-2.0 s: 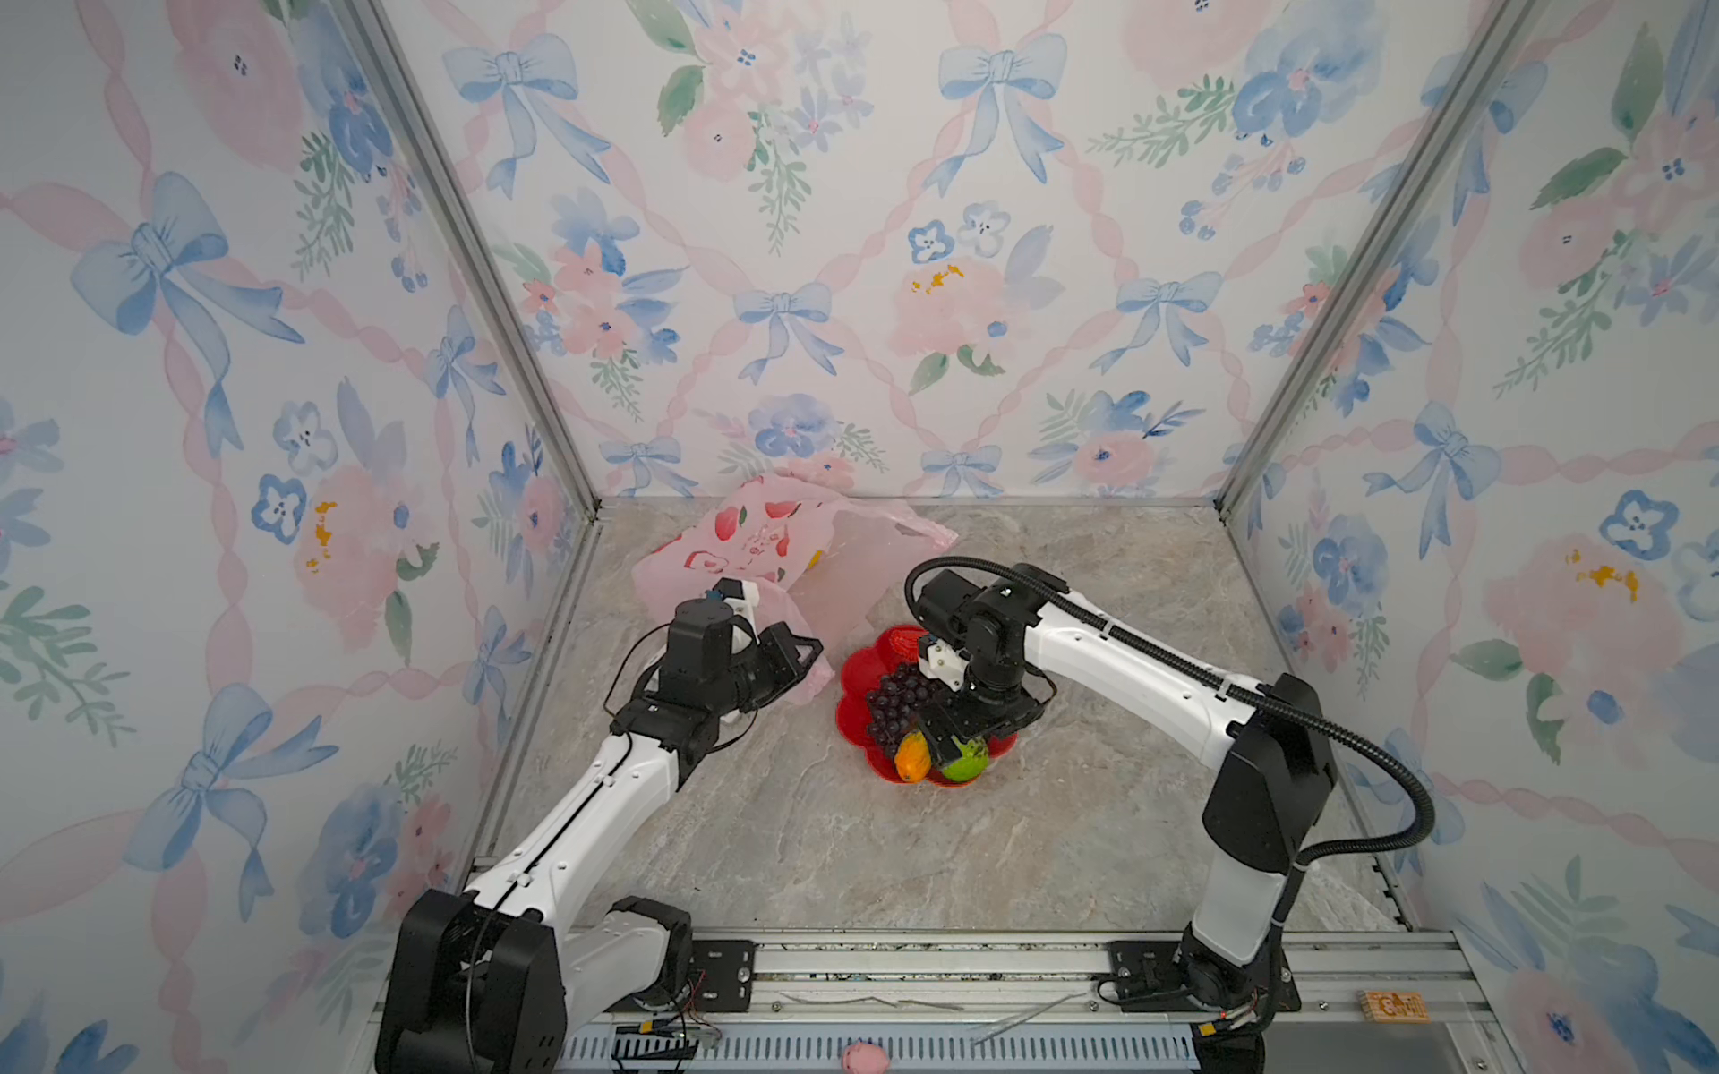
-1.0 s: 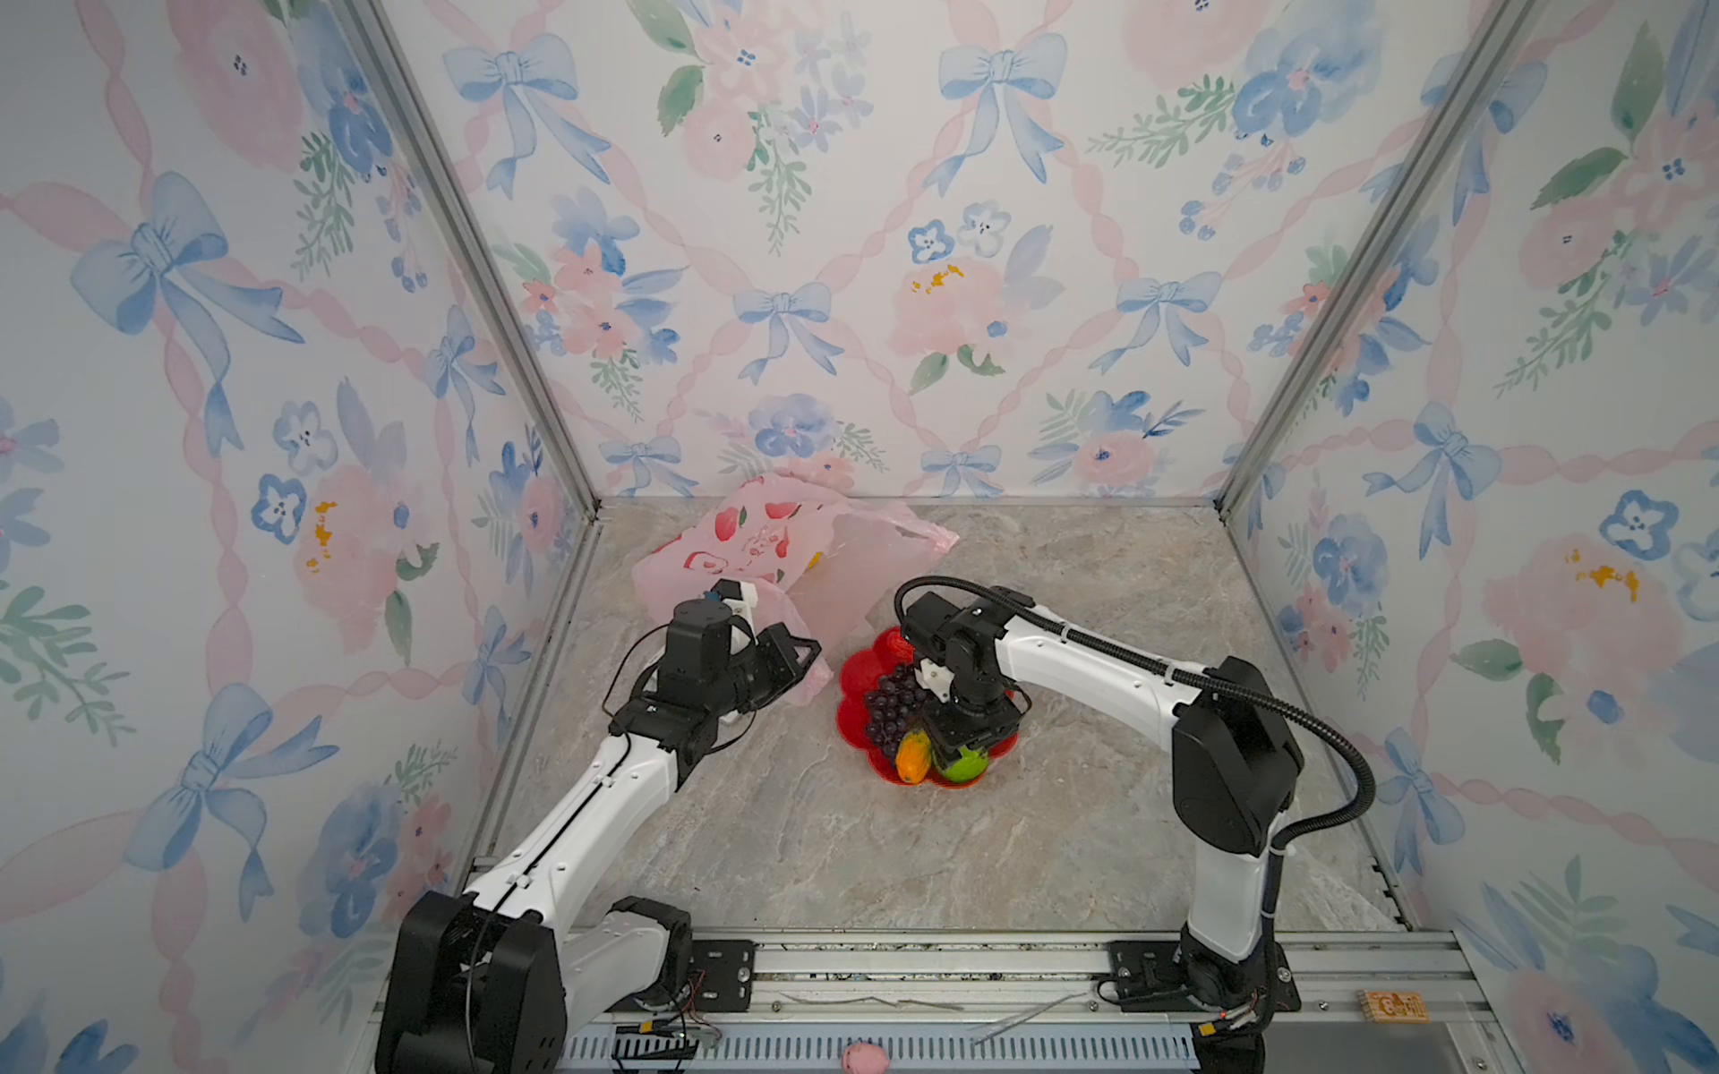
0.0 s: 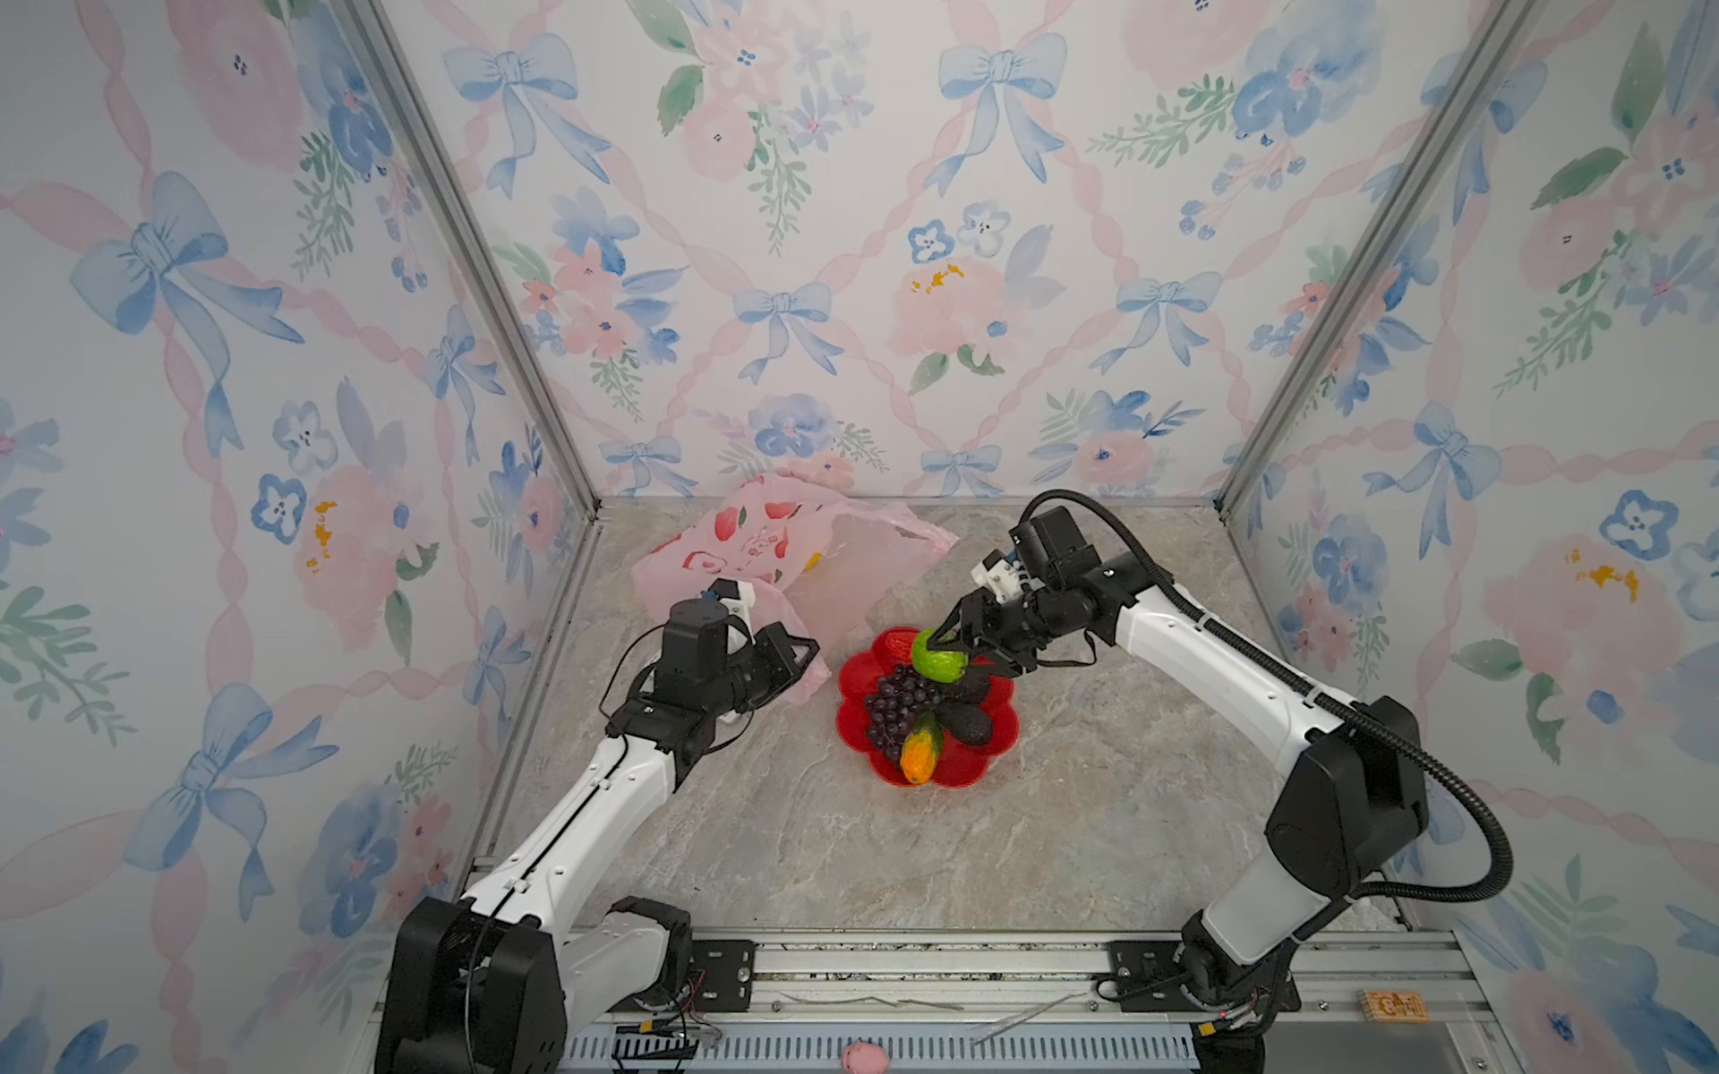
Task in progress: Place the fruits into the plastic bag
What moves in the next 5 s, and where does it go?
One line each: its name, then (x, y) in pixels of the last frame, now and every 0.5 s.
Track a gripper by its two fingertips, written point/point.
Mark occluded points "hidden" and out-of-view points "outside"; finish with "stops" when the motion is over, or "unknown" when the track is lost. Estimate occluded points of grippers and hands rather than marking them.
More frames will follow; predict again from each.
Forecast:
green fruit: (937, 655) (866, 628) (808, 605) (809, 595) (811, 585) hidden hidden hidden hidden hidden hidden
robot's right gripper: (929, 647)/(956, 665) (836, 590)/(854, 615) (802, 597)/(820, 620) (793, 579)/(813, 609) (780, 545)/(799, 583) (791, 549)/(813, 587) (836, 545)/(876, 583) (908, 640)/(970, 654) (905, 753)/(974, 742) (896, 769)/(956, 751) (899, 774)/(953, 751)

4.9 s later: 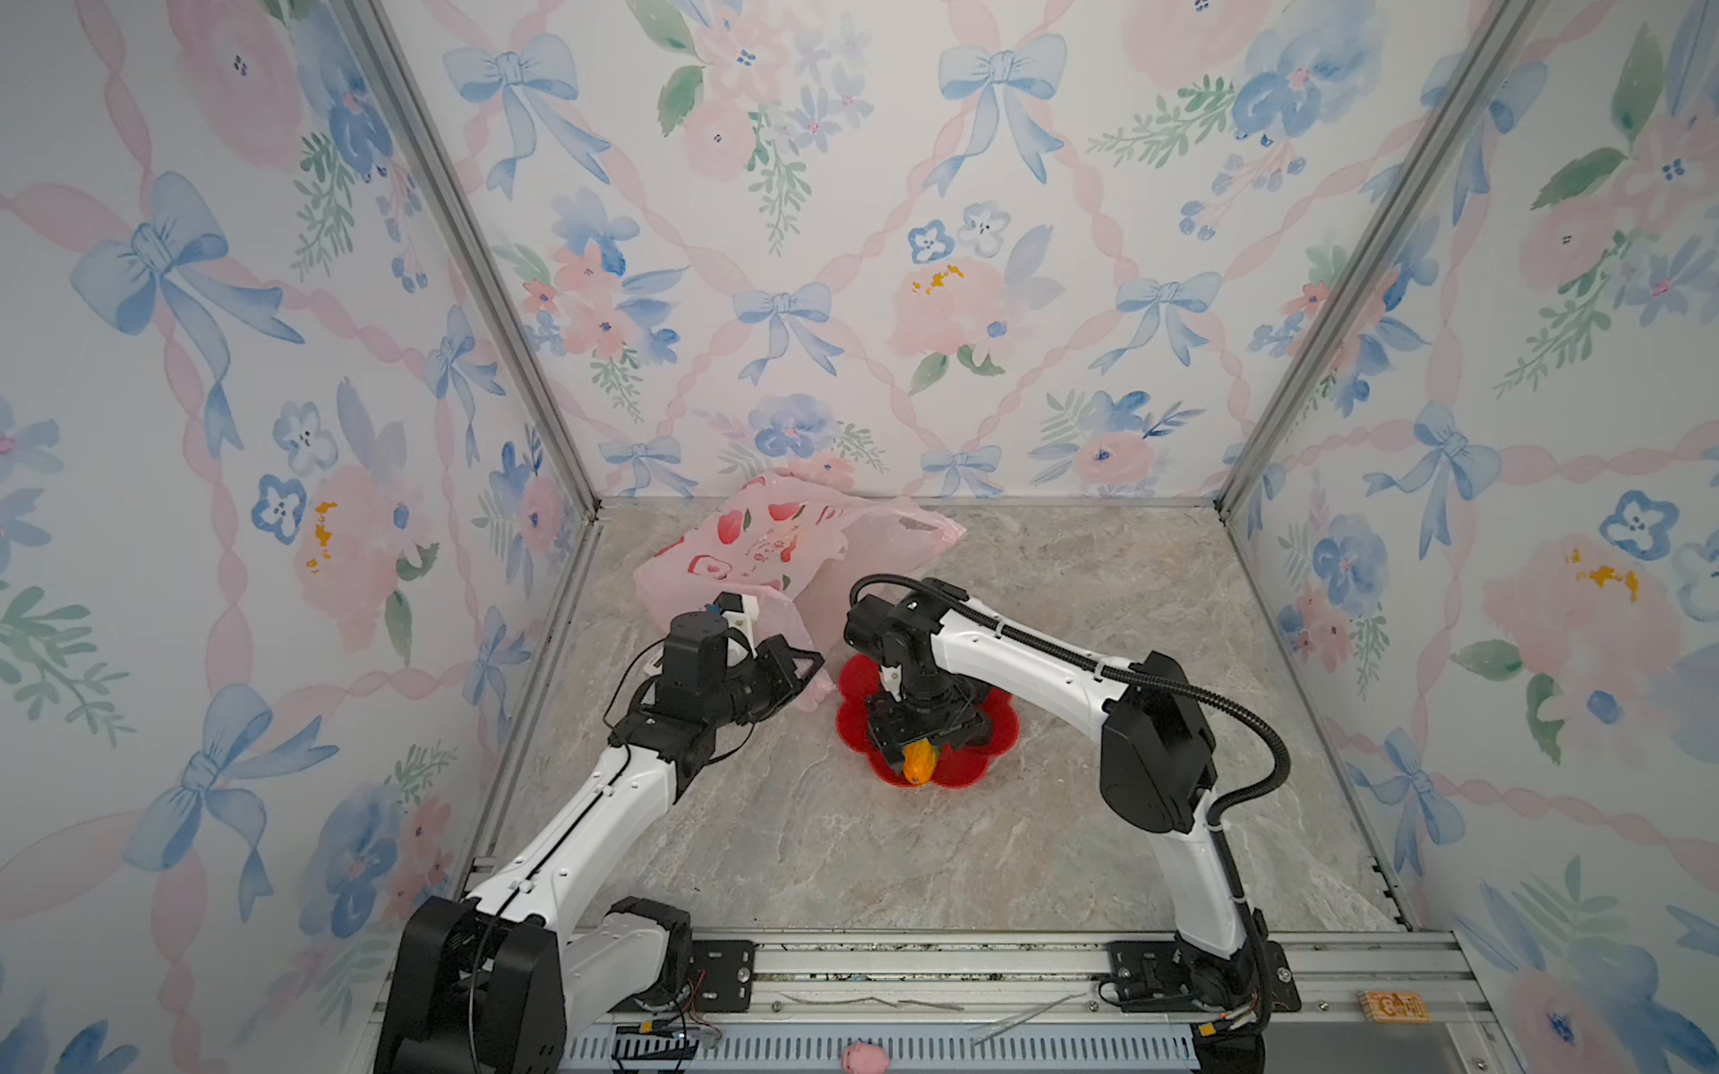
orange and green papaya: (921, 749) (927, 751) (925, 730) (918, 697) (911, 665) (834, 616) (813, 603) hidden hidden hidden hidden
robot's right gripper: (896, 772)/(952, 749) (913, 772)/(953, 752) (921, 768)/(945, 756) (933, 757)/(951, 748) (927, 695)/(944, 693) (834, 625)/(847, 629) (789, 609)/(799, 615) (764, 584)/(782, 599) (761, 575)/(788, 599) (787, 557)/(821, 577) (878, 587)/(934, 585)

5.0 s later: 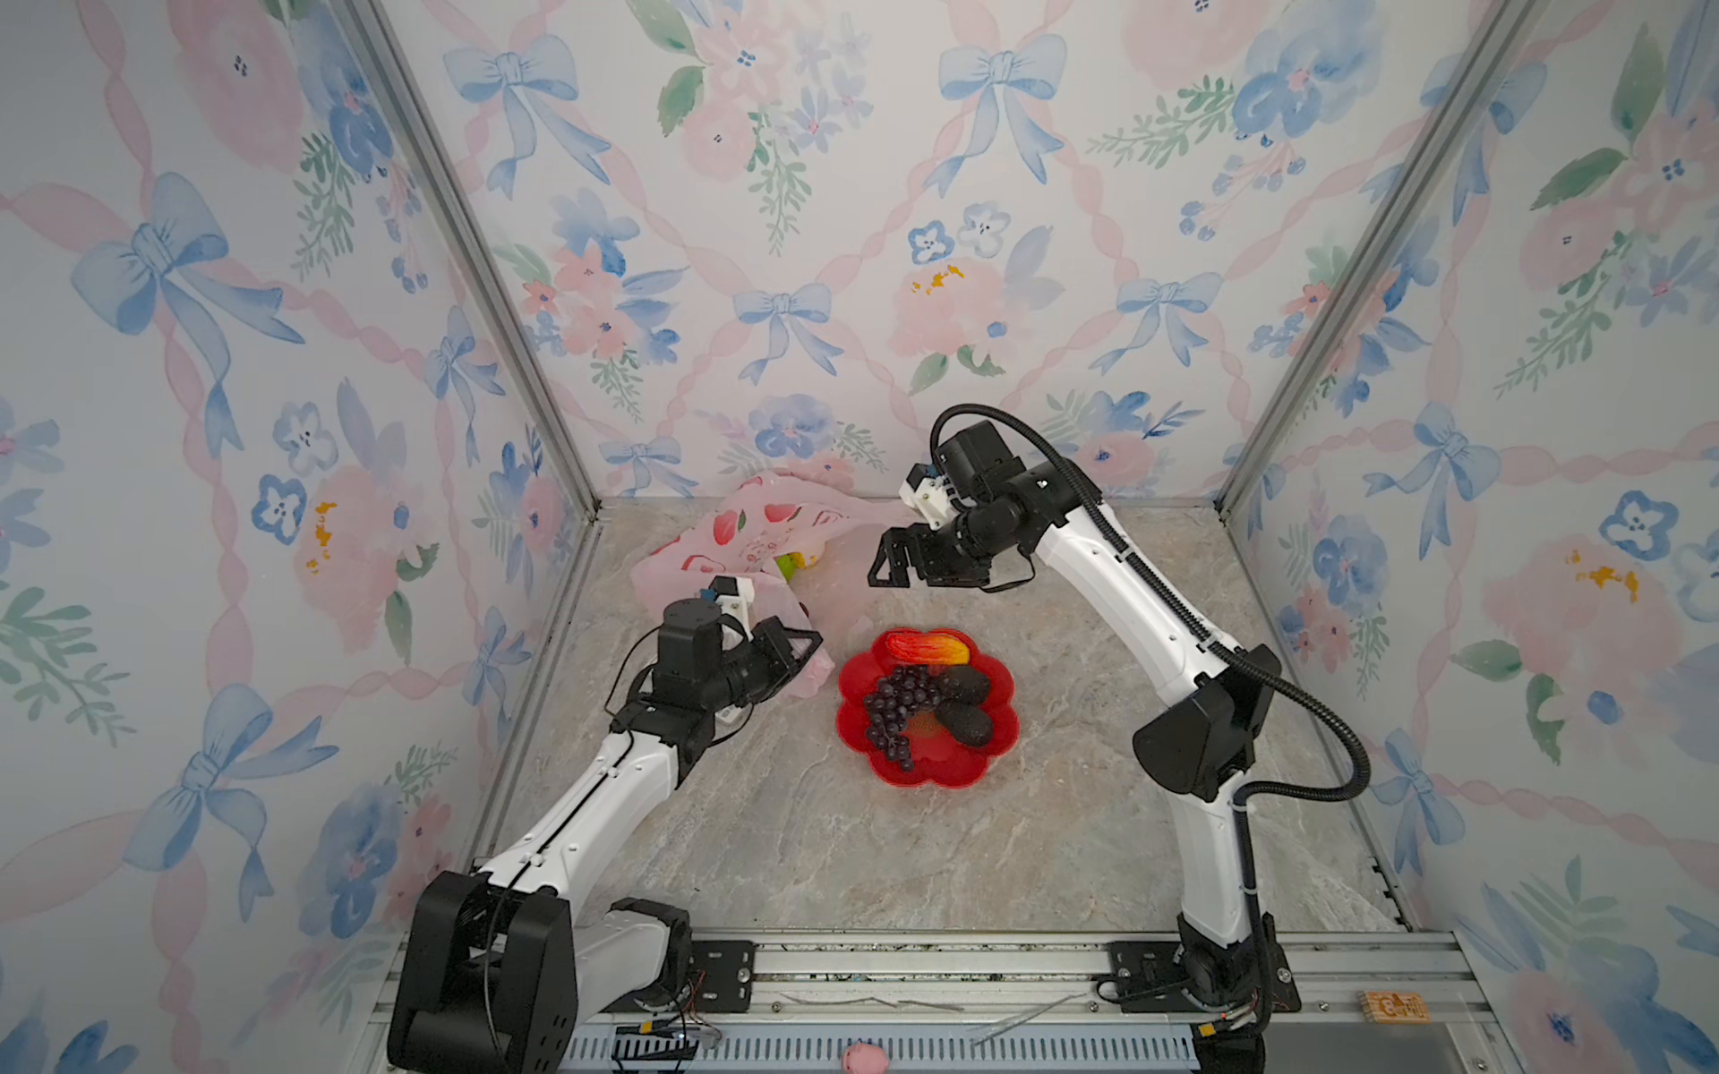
dark avocado: (964, 722) (964, 722) (964, 722) (964, 722) (964, 722) (952, 721) (940, 720) (869, 651) (815, 604) (801, 592) (800, 591)
robot's right gripper: (870, 582)/(926, 582) (953, 700)/(1013, 669) (947, 741)/(995, 709) (943, 744)/(986, 716) (949, 749)/(989, 723) (953, 742)/(979, 725) (941, 739)/(969, 727) (862, 656)/(886, 661) (805, 605)/(826, 618) (758, 569)/(773, 589) (740, 566)/(766, 600)

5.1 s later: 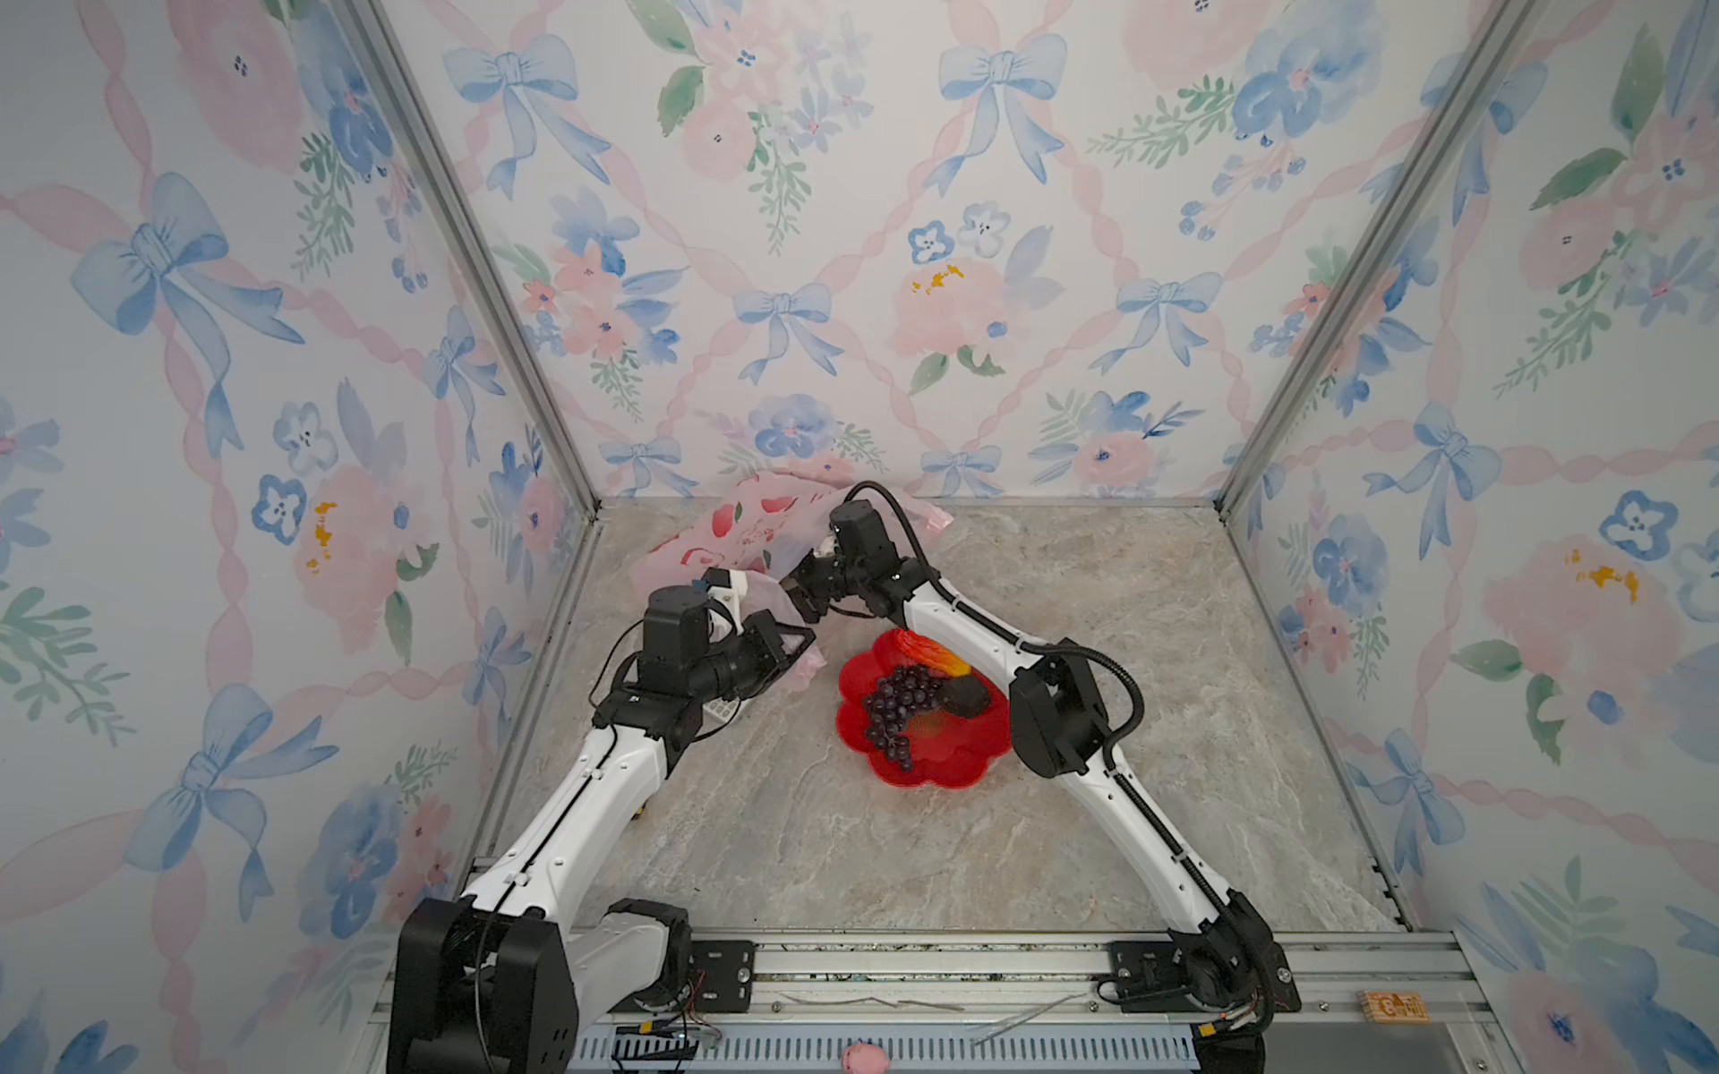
robot's right gripper: (740, 566)/(766, 600) (747, 561)/(779, 591) (813, 601)/(865, 608) (927, 689)/(982, 658) (933, 710)/(983, 668) (932, 714)/(976, 676) (937, 719)/(981, 684) (943, 729)/(979, 702) (949, 718)/(981, 698) (945, 681)/(987, 673) (934, 727)/(978, 707)

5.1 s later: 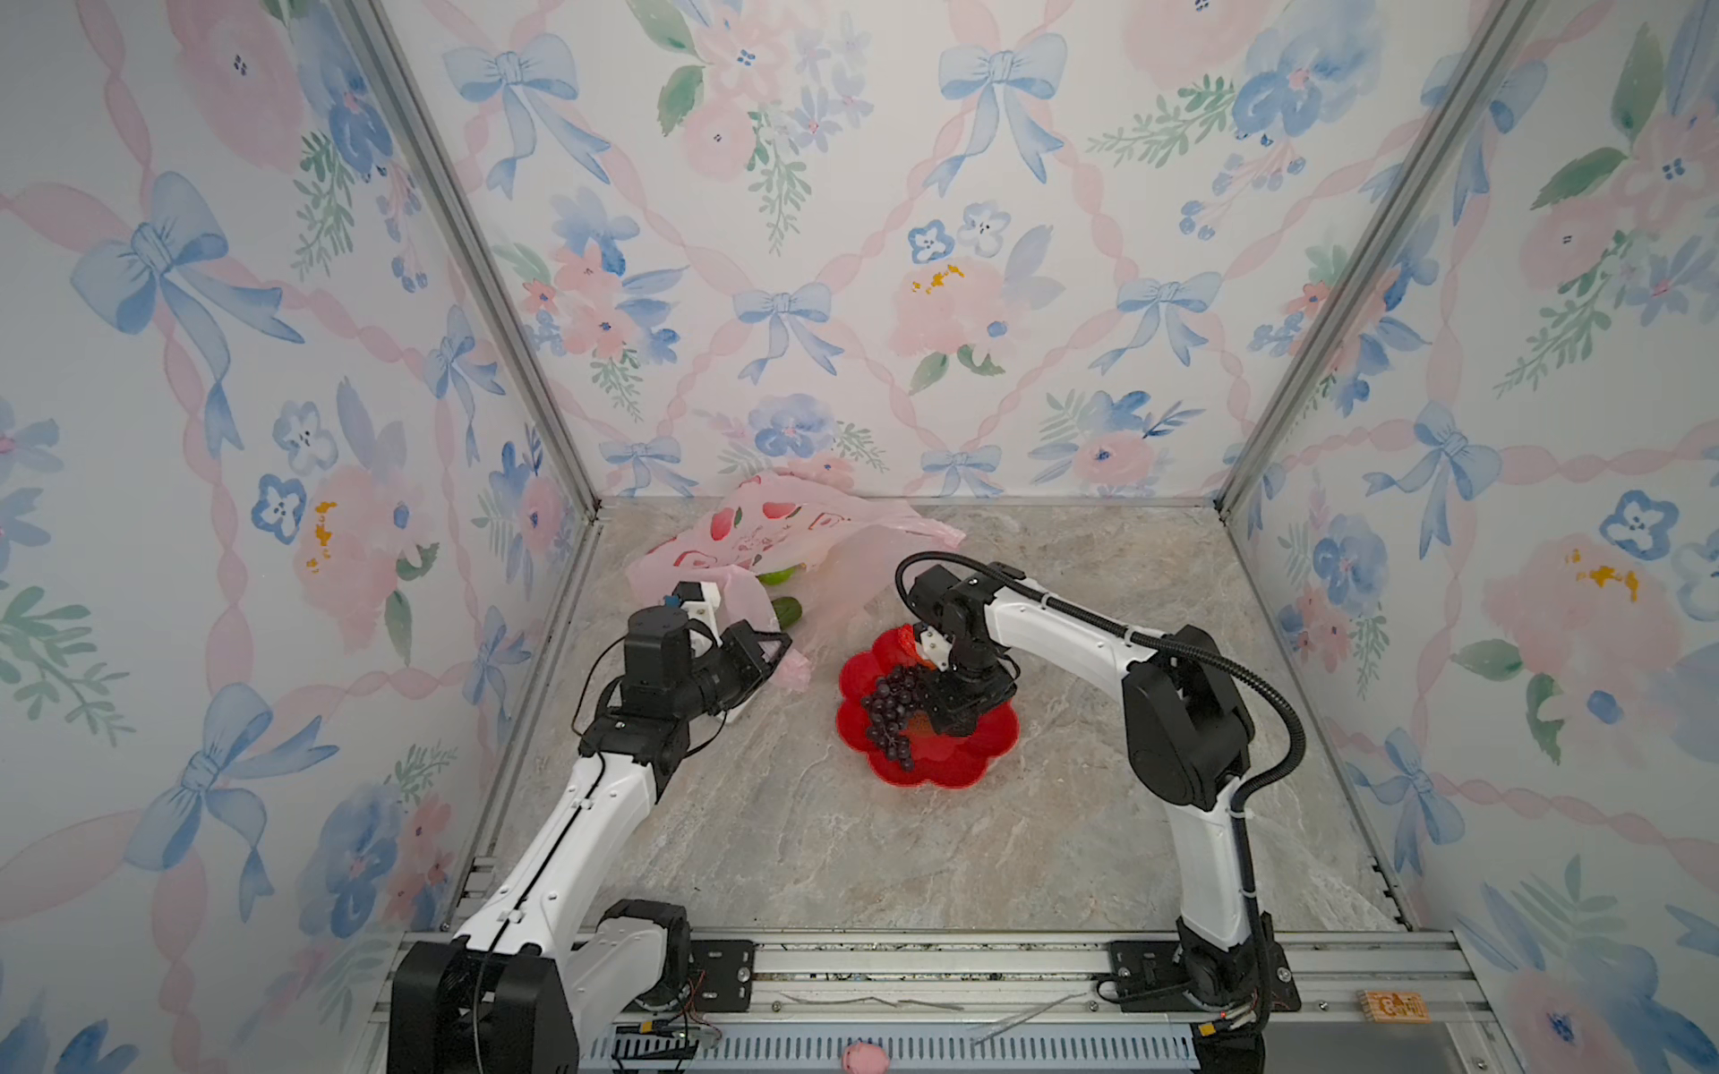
dark avocado: (956, 709) (949, 685) (943, 661) (830, 603) (791, 591) (792, 598) (790, 597) hidden hidden hidden hidden
robot's right gripper: (936, 733)/(979, 712) (949, 734)/(978, 720) (926, 671)/(955, 674) (804, 593)/(822, 611) (744, 586)/(759, 606) (736, 598)/(757, 625) (735, 591)/(759, 622) (739, 568)/(764, 598) (784, 593)/(826, 607) (905, 622)/(963, 613) (928, 651)/(971, 632)

